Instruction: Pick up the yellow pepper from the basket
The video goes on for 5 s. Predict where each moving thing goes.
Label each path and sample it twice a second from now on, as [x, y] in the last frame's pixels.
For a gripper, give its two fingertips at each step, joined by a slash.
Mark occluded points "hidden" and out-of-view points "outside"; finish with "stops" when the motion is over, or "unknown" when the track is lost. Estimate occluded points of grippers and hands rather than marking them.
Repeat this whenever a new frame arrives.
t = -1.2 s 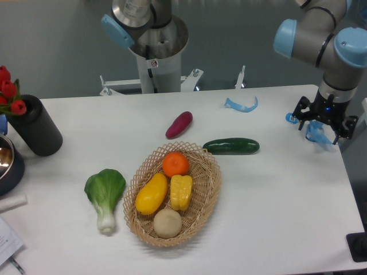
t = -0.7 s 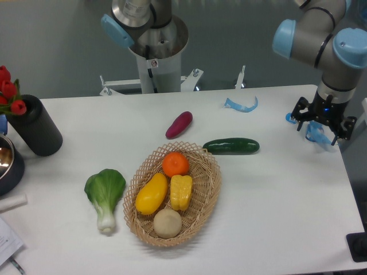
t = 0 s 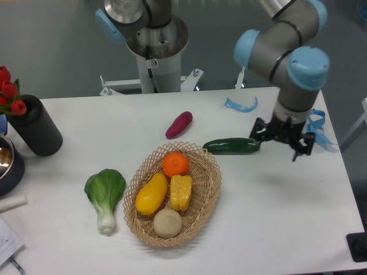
yellow pepper: [181, 192] [181, 192] [181, 192] [181, 192] [181, 192] [181, 192] [181, 193] [183, 191] [212, 182] [250, 171] [284, 155]
gripper: [292, 158]/[259, 149] [254, 173]/[222, 165] [220, 185]/[188, 177] [209, 198]/[176, 191] [198, 202]/[166, 195] [196, 203]/[164, 197] [191, 208]/[167, 204] [180, 206]/[177, 205] [208, 200]/[206, 200] [251, 185]/[249, 185] [287, 167]/[283, 166]

